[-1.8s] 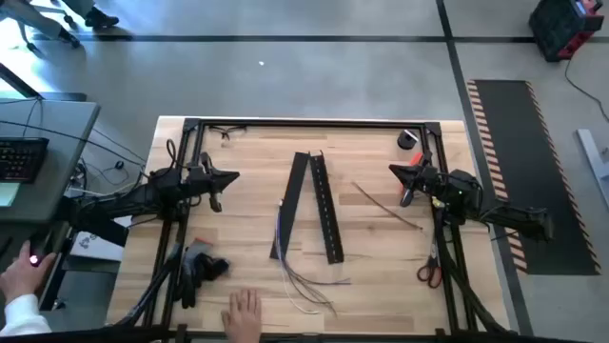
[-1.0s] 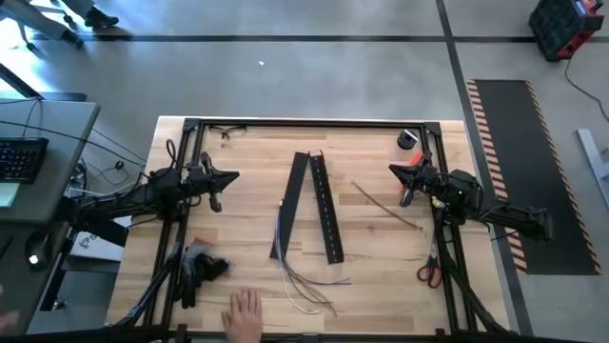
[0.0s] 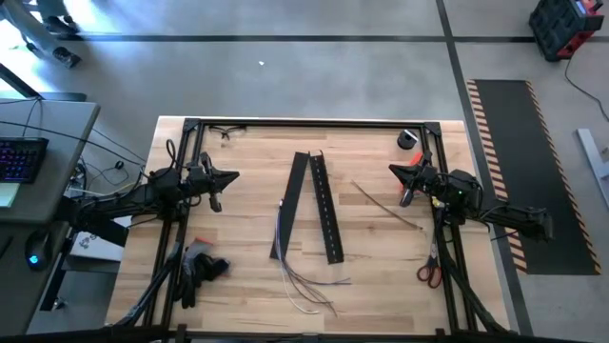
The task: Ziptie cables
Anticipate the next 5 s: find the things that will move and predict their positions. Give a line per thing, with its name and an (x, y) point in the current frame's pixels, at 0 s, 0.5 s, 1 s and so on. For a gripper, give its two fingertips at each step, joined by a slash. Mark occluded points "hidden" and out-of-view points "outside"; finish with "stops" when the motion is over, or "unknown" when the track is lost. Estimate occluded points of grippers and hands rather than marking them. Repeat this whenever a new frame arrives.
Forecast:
black slotted cable duct: (326, 208) (326, 208) (326, 208) (326, 208) (326, 208) (325, 189) (324, 171) (321, 159) (318, 152) stops
thin zip tie: (385, 207) (385, 207) (385, 207) (385, 207) (385, 207) (385, 193) (385, 180) (383, 172) stops
robot's right gripper: (389, 167)/(389, 166) (389, 166)/(389, 166) (406, 145)/(406, 145) (370, 160)/(370, 160) (328, 176)/(334, 168) (322, 181)/(329, 172) (318, 168)/(318, 167) (295, 140)/(295, 140) (294, 146)/(294, 146) (292, 145)/(292, 144) (289, 137)/(291, 124)

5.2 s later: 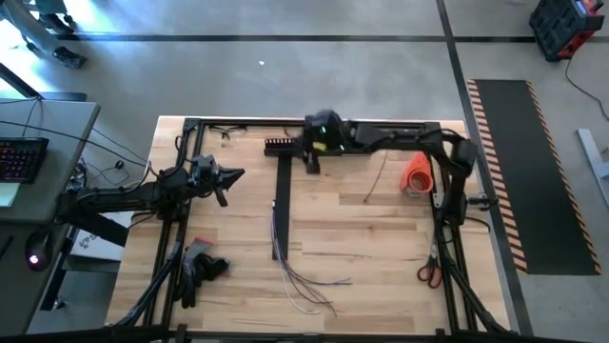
bundle of coloured wires: (291, 270) (291, 270) (291, 270) (291, 270) (291, 270) (292, 270) (291, 271) (287, 256) (292, 256) (296, 255) (310, 241)
robot's left gripper: (245, 173)/(245, 173) (248, 186)/(248, 186) (253, 200)/(253, 200) (255, 204)/(256, 206) (265, 201)/(271, 206) (272, 204)/(278, 207) (274, 209)/(274, 209) (273, 187)/(273, 187) (284, 194)/(284, 194) (286, 196)/(286, 196) (286, 190)/(290, 198)
robot's right gripper: (291, 158)/(291, 145) (306, 215)/(305, 205) (338, 135)/(346, 129) (318, 203)/(316, 194) (311, 212)/(309, 203) (309, 210)/(307, 201) (308, 210)/(307, 201) (295, 206)/(294, 197) (285, 207)/(283, 196) (278, 207)/(278, 203) (307, 188)/(307, 188)

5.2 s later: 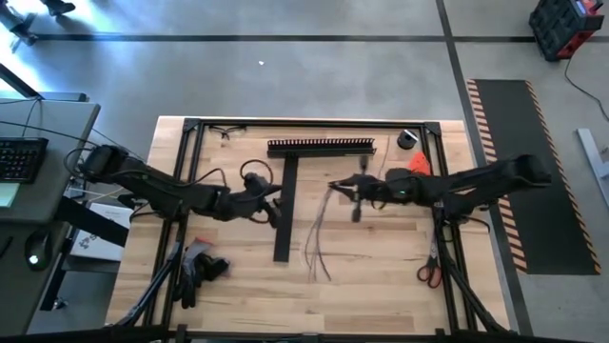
flat black duct cover: (286, 208) (286, 208) (286, 208) (286, 208) (281, 207) (265, 214) (247, 223) (230, 215) (217, 209) stops
robot's left gripper: (284, 188)/(291, 196) (288, 188)/(298, 193) (288, 183)/(300, 191) (280, 186)/(297, 194) (278, 193)/(291, 199) (266, 206)/(270, 208) (252, 203)/(253, 203) (236, 184)/(236, 184) (300, 189)/(303, 194) (341, 191)/(345, 209) (320, 191)/(325, 206)
robot's right gripper: (329, 185)/(329, 185) (344, 186)/(344, 186) (343, 188)/(343, 188) (343, 191)/(343, 191) (342, 192)/(342, 192) (343, 199)/(343, 199) (343, 199)/(343, 199) (342, 196)/(342, 196) (332, 199)/(332, 199) (333, 196)/(333, 196) (333, 190)/(333, 190)

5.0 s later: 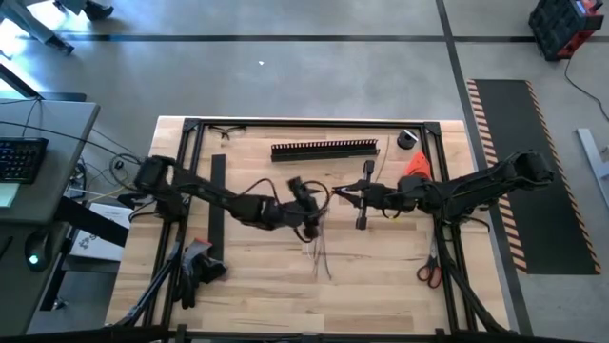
bundle of coloured wires: (321, 232) (317, 225) (319, 226) (319, 220) (323, 203) (312, 206) (301, 210) (311, 212) (313, 213) stops
robot's left gripper: (320, 191)/(325, 206) (297, 190)/(302, 205) (331, 179)/(339, 196) (330, 184)/(336, 193) (322, 196)/(322, 197) (276, 198)/(276, 198) (265, 210)/(265, 211) (254, 200)/(254, 206) (228, 203)/(229, 210) (261, 211)/(263, 217) (265, 214)/(267, 220)
robot's right gripper: (333, 190)/(333, 190) (333, 190)/(333, 190) (333, 188)/(333, 188) (336, 191)/(336, 191) (359, 191)/(359, 191) (338, 190)/(338, 190) (335, 202)/(335, 202) (347, 219)/(350, 215) (371, 221)/(378, 211) (368, 210)/(369, 197) (364, 206)/(362, 198)

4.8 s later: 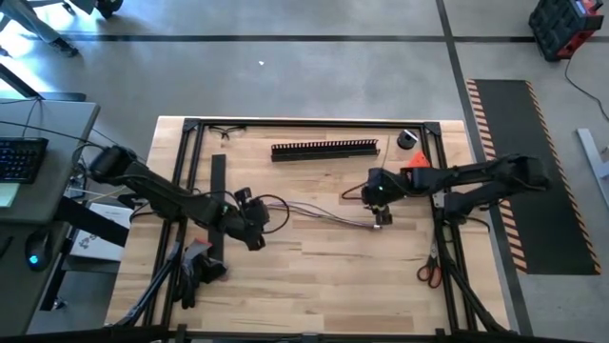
thin zip tie: (381, 171) (381, 171) (381, 171) (381, 171) (385, 171) (387, 170) (347, 189) (332, 216) (346, 240) (349, 250) (348, 248)
robot's left gripper: (266, 212)/(268, 219) (265, 216)/(267, 223) (267, 217)/(269, 224) (269, 217)/(271, 224) (269, 218)/(271, 225) (270, 219)/(272, 225) (272, 217)/(275, 224) (291, 212)/(291, 219) (281, 206)/(282, 218) (272, 199)/(275, 211) (272, 211)/(273, 214)
robot's right gripper: (364, 208)/(363, 197) (366, 207)/(364, 204) (354, 194)/(354, 194) (369, 204)/(365, 196) (370, 205)/(368, 202) (360, 197)/(360, 197) (332, 207)/(332, 207) (332, 226)/(332, 226) (365, 259)/(365, 259) (365, 271)/(365, 271) (359, 268)/(359, 268)

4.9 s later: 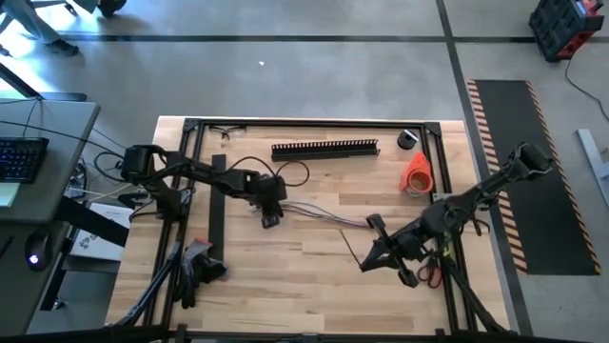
bundle of coloured wires: (317, 213) (315, 213) (313, 210) (311, 210) (308, 208) (309, 208) (310, 209) (310, 212) (309, 219) stops
thin zip tie: (350, 249) (342, 246) (325, 242) (328, 220) (325, 213) (326, 207) (326, 204) (327, 204) (327, 203) stops
robot's left gripper: (272, 208)/(273, 214) (276, 213)/(276, 213) (286, 205)/(286, 205) (286, 209)/(286, 209) (272, 209)/(274, 212) (290, 199)/(293, 206) (309, 196)/(311, 202) (307, 211)/(308, 213) (307, 223)/(307, 224) (319, 224)/(318, 230) (326, 220)/(326, 227)
robot's right gripper: (362, 269)/(362, 269) (345, 262)/(345, 262) (328, 263)/(328, 263) (330, 238)/(330, 238) (331, 234)/(331, 234) (323, 227)/(323, 227) (321, 227)/(321, 227) (321, 228)/(321, 228) (322, 229)/(322, 229) (321, 225)/(321, 225) (320, 222)/(320, 222)

